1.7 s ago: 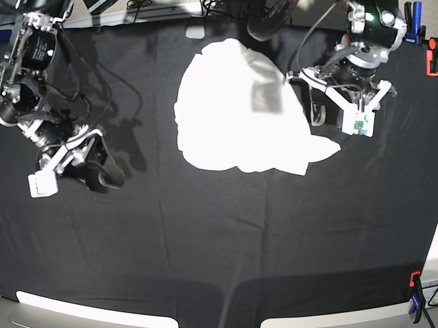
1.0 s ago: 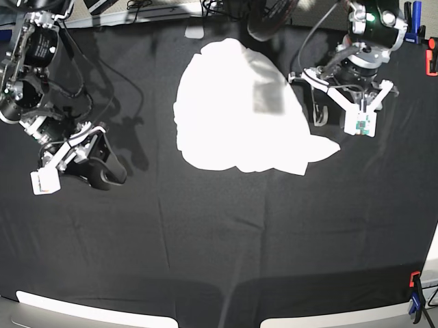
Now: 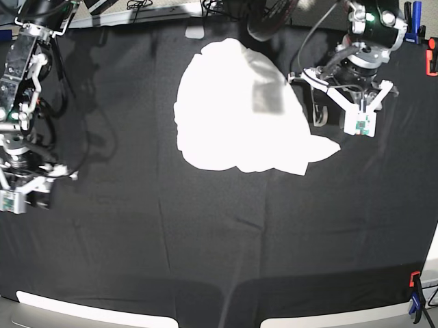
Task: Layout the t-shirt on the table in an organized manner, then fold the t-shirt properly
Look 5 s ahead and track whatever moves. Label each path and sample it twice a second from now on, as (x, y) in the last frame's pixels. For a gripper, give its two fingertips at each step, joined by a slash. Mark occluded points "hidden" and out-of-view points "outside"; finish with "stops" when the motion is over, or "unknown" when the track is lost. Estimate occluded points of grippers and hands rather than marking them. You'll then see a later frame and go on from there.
robot's left gripper: (341, 124)/(320, 122) (341, 124)/(320, 122) (341, 124)/(320, 122) (340, 124)/(320, 122) (340, 124)/(320, 122) (338, 124)/(317, 121) (334, 124)/(313, 120) (303, 119)/(283, 111) (303, 116)/(284, 109) (342, 130)/(322, 125) (346, 130)/(325, 125)
robot's right gripper: (46, 208)/(36, 206) outside (89, 201)/(79, 205) (87, 187)/(83, 188) (79, 244)/(75, 245) (93, 201)/(73, 208) (158, 155)/(142, 166) (164, 103)/(147, 118) (201, 56)/(190, 77) (204, 45)/(200, 67) (202, 60)/(195, 81)

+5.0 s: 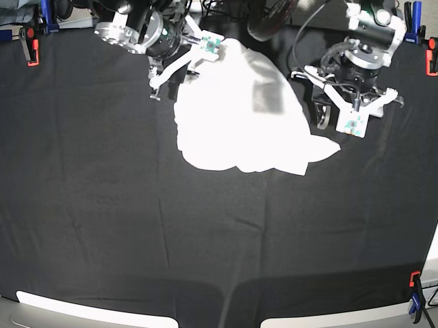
white printed t-shirt: (240, 116) (231, 125) (223, 133) (178, 137) (123, 135) (122, 130) stops
robot's left gripper: (346, 130)/(325, 125) (344, 130)/(324, 125) (344, 130)/(324, 125) (344, 130)/(324, 125) (325, 120)/(305, 114) (268, 112)/(250, 98) (251, 124)/(234, 111) (226, 121)/(212, 107) (234, 126)/(220, 113) (235, 122)/(235, 122) (235, 122)/(235, 121)
robot's right gripper: (202, 60)/(195, 81) (196, 71)/(192, 82) (181, 135)/(181, 136) (51, 185)/(50, 185) outside (5, 137)/outside (2, 110)/outside (2, 111)/outside (30, 128)/(11, 131) (56, 135)/(38, 141) (123, 106)/(106, 119)

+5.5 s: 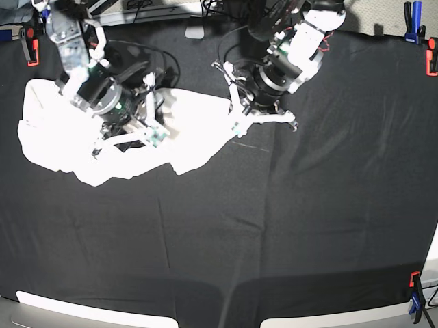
white printed t-shirt: (122, 130) (122, 130) (122, 130) (122, 130) (121, 130) (119, 129) (118, 129) (122, 131) (128, 133) (132, 130) (142, 156)
robot's left gripper: (235, 122)/(235, 121) (235, 122)/(235, 121) (235, 122)/(235, 121) (235, 122)/(235, 121) (235, 122)/(235, 122) (235, 122)/(235, 121) (237, 130)/(237, 129) (254, 152)/(253, 151) (315, 162)/(314, 161) (321, 168)/(321, 168) (285, 193)/(285, 193)
robot's right gripper: (157, 132)/(145, 147) (141, 140)/(127, 154) (144, 129)/(131, 142) (131, 134)/(119, 147) (65, 167)/(65, 168) outside outside outside outside outside (43, 206)/(42, 206)

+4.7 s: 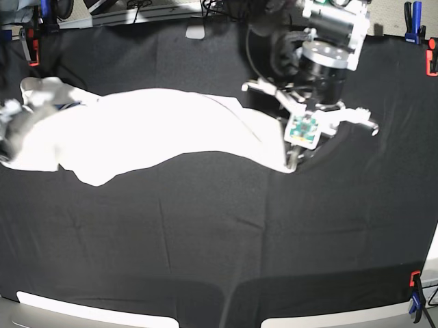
white printed t-shirt: (134, 129) (147, 174) (157, 214) (167, 217) (174, 219) (176, 215) (178, 211) (180, 208) stops
robot's left gripper: (295, 167)/(294, 167) (295, 232)/(294, 231) (321, 267)/(321, 267) (309, 274)/(308, 273) (318, 292)/(317, 292) (326, 302)/(315, 297) (333, 289)/(322, 283) (298, 259)/(286, 253) (264, 183)/(250, 175) (248, 127)/(233, 124) (241, 124)/(227, 121)
robot's right gripper: (5, 163)/(5, 163) (48, 243)/(47, 243) (25, 303)/(25, 303) (72, 293)/(72, 293) (56, 316)/(55, 316) (60, 326)/(42, 319) (65, 327)/(48, 319) (65, 277)/(50, 275) (60, 195)/(43, 201) (50, 195)/(33, 201) (50, 196)/(33, 202)

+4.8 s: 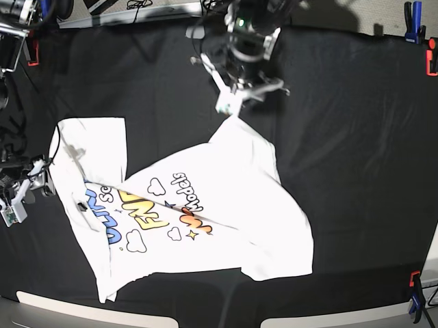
white printed t-shirt: (181, 208) (181, 208) (181, 208) (181, 208) (180, 213) (179, 216) (179, 216) (179, 216) (179, 216) (178, 211) (181, 198)
robot's left gripper: (241, 112)/(228, 107) (236, 122)/(223, 118) (232, 131)/(218, 129) (237, 136)/(224, 134) (251, 175)/(251, 175) (241, 192)/(241, 192) (262, 176)/(262, 176) (262, 176)/(262, 176) (262, 176)/(262, 176) (281, 172)/(281, 172) (327, 187)/(327, 186)
robot's right gripper: (50, 196)/(33, 202) (51, 196)/(34, 202) (51, 196)/(33, 202) (50, 196)/(34, 202) (50, 196)/(34, 202) (50, 189)/(33, 195) (94, 154)/(78, 168) (105, 111)/(95, 130) (109, 117)/(95, 131) (95, 116)/(95, 116) (93, 76)/(93, 76)

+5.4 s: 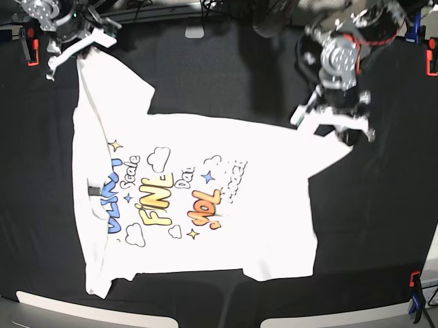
white printed t-shirt: (190, 185) (195, 174) (195, 173) (195, 173) (195, 173) (195, 173) (195, 173) (194, 173) (191, 172) (188, 171) (188, 171)
robot's left gripper: (350, 151)/(350, 151) (359, 88)/(359, 88) (358, 77)/(358, 77) (351, 90)/(351, 90) (348, 93)/(348, 93) stops
robot's right gripper: (81, 63)/(81, 63) (66, 53)/(66, 53) (55, 49)/(50, 59) (70, 88)/(53, 102) (110, 140)/(90, 147) (111, 155)/(93, 161) (114, 169)/(95, 174) (118, 157)/(100, 164) (69, 160)/(51, 162) (0, 156)/outside (73, 195)/(55, 199)

